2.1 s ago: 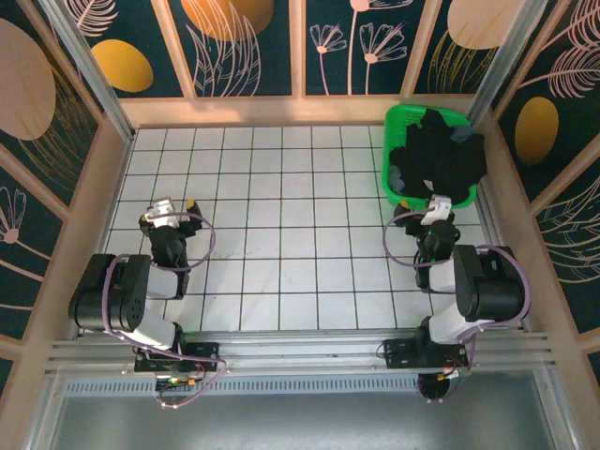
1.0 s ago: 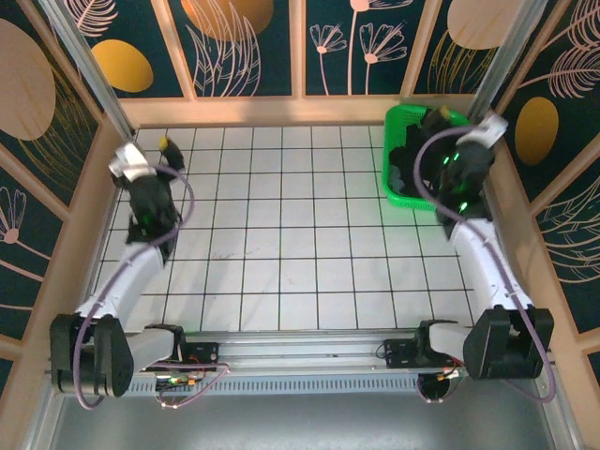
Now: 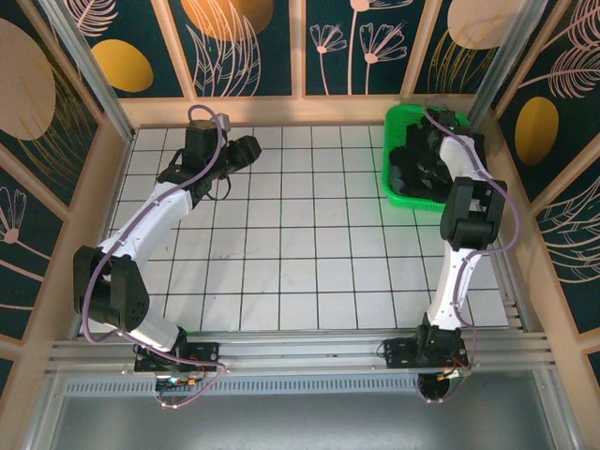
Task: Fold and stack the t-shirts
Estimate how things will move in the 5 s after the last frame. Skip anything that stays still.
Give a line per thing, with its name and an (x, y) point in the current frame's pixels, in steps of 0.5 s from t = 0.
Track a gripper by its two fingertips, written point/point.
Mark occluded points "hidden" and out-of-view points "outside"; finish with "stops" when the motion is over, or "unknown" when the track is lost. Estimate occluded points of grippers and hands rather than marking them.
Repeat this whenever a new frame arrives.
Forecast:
black t-shirt: (438, 158) (440, 138) (377, 122) (306, 164) (285, 193) (276, 194) (267, 194) (259, 203) (259, 203) (271, 208) (279, 215)
left gripper: (225, 137)/(251, 144) (222, 133)/(248, 140) (206, 133)/(231, 139) (181, 139)/(205, 145) (181, 155)/(200, 163) (196, 177)/(208, 183) (210, 199)/(216, 204) (195, 214)/(199, 217) (195, 213)/(199, 216) (194, 206)/(198, 209) (192, 217)/(196, 220)
right gripper: (429, 156)/(446, 157) (454, 106)/(460, 108) (365, 41)/(368, 43) (261, 103)/(265, 95) (258, 163)/(263, 148) (299, 171)/(304, 156) (340, 180)/(346, 165) (321, 199)/(326, 184) (319, 219)/(324, 201) (329, 199)/(332, 194) (341, 180)/(344, 176)

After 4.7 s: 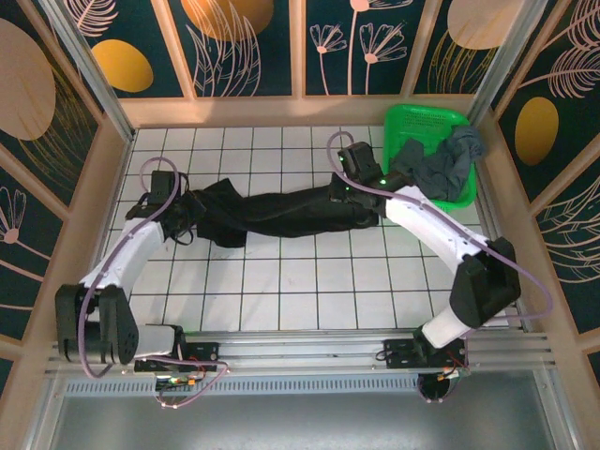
black t-shirt: (279, 212) (279, 217) (277, 210) (275, 203) (274, 197) (271, 195) (257, 193) (246, 190) (246, 189) (249, 178) (243, 157)
left gripper: (194, 202)/(198, 204) (190, 228)/(194, 231) (191, 225)/(194, 228) (191, 222)/(195, 225) (192, 214)/(196, 217) (192, 186)/(196, 189) (179, 158)/(183, 161) (169, 135)/(172, 138) (169, 138)/(172, 141) (154, 116)/(158, 119) (125, 98)/(130, 101)
right gripper: (332, 188)/(335, 185) (347, 174)/(350, 171) (350, 189)/(354, 182) (352, 204)/(358, 193) (353, 212)/(360, 199) (340, 204)/(349, 191) (305, 223)/(313, 208) (275, 241)/(281, 225) (274, 246)/(277, 236) (311, 169)/(314, 165) (358, 111)/(361, 107)

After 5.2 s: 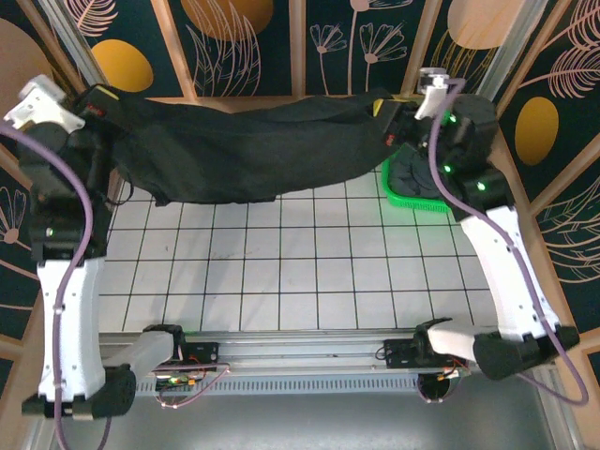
black t-shirt: (238, 148) (244, 156) (249, 205) (249, 205) (249, 205) (249, 205) (249, 205) (249, 205) (250, 205) (251, 205) (264, 208)
green plastic basket: (429, 157) (429, 157) (429, 157) (429, 157) (429, 157) (429, 157) (434, 156) (452, 150) stops
grey t-shirt: (436, 167) (436, 167) (436, 167) (436, 167) (436, 167) (436, 167) (441, 164) (459, 155) stops
left gripper: (112, 96)/(117, 98) (122, 38)/(127, 41) (178, 98)/(197, 96) (197, 150)/(219, 157) (197, 172)/(219, 182) (194, 172)/(216, 180) (193, 169)/(216, 176) (193, 169)/(215, 177) (191, 174)/(212, 181) (180, 196)/(201, 203) (173, 225)/(193, 232)
right gripper: (376, 105)/(379, 100) (367, 76)/(370, 72) (339, 122)/(354, 109) (350, 210)/(360, 195) (359, 219)/(369, 206) (361, 215)/(370, 202) (367, 180)/(374, 172) (387, 175)/(391, 169) (360, 187)/(366, 176) (361, 211)/(367, 203) (373, 218)/(377, 213)

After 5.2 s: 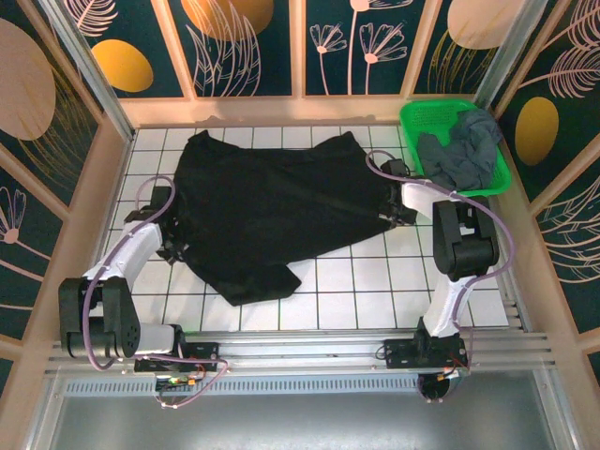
black t-shirt: (272, 209) (272, 209) (270, 210) (265, 164) (262, 90) (263, 79) (264, 68) (264, 123) (272, 185) (270, 191) (276, 201)
left gripper: (171, 239)/(190, 246) (195, 268)/(219, 273) (193, 264)/(197, 266) (157, 171)/(161, 173) (117, 38)/(122, 41) (118, 32)/(123, 35) (120, 26)/(124, 29) (136, 122)/(141, 125) (167, 196)/(179, 204) (184, 202)/(197, 208) (197, 213)/(204, 216)
right gripper: (381, 217)/(383, 213) (378, 217)/(381, 214) (379, 228)/(382, 224) (389, 162)/(392, 159) (415, 47)/(419, 43) (420, 44)/(424, 40) (425, 41)/(428, 37) (416, 127)/(421, 123) (382, 194)/(390, 183) (365, 195)/(373, 186) (369, 215)/(374, 210)

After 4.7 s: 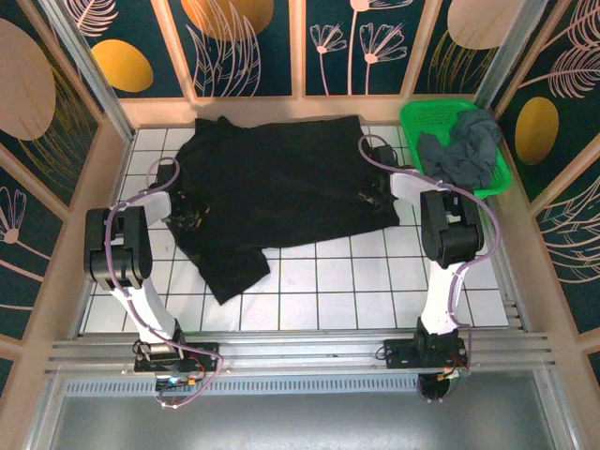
black t-shirt: (270, 191) (279, 208) (273, 209) (273, 210) (273, 211) (273, 211) (273, 210) (276, 196) (278, 185) stops
left gripper: (195, 208)/(207, 212) (199, 217)/(202, 219) (178, 225)/(188, 232) (186, 261)/(198, 271) (192, 290)/(204, 301) (193, 285)/(200, 292) (193, 277)/(197, 280) (197, 229)/(201, 232) (200, 194)/(204, 197) (199, 192)/(204, 196) (199, 185)/(208, 190)
right gripper: (361, 197)/(367, 190) (375, 227)/(378, 223) (382, 215)/(390, 205) (384, 236)/(392, 226) (384, 254)/(393, 244) (382, 262)/(389, 254) (380, 262)/(384, 257) (379, 228)/(381, 224) (376, 201)/(378, 197) (373, 195)/(376, 191) (376, 193)/(381, 187)

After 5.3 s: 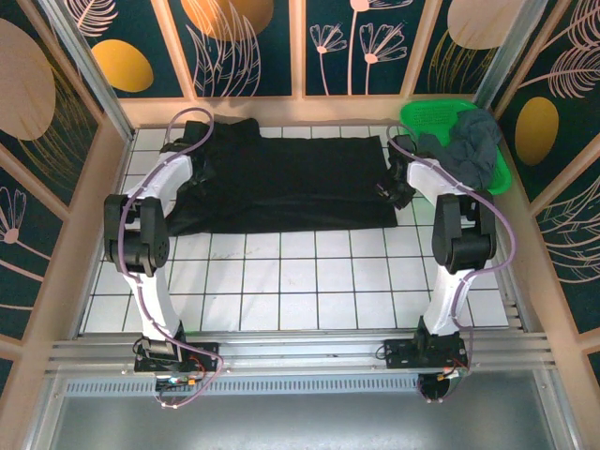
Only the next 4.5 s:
black t-shirt: (279, 184) (279, 184) (278, 182) (277, 194) (277, 203) (278, 212) (279, 220) stops
left gripper: (197, 176)/(210, 184) (187, 208)/(198, 216) (186, 209)/(189, 212) (182, 233)/(186, 235) (193, 236)/(199, 239) (204, 240)/(213, 243) (215, 244)/(226, 247) (220, 224)/(231, 227) (233, 204)/(244, 208) (234, 189)/(247, 194)
right gripper: (377, 190)/(383, 182) (373, 202)/(381, 193) (374, 210)/(377, 206) (376, 224)/(379, 220) (357, 221)/(362, 214) (338, 218)/(344, 207) (320, 215)/(327, 201) (322, 213)/(330, 199) stops

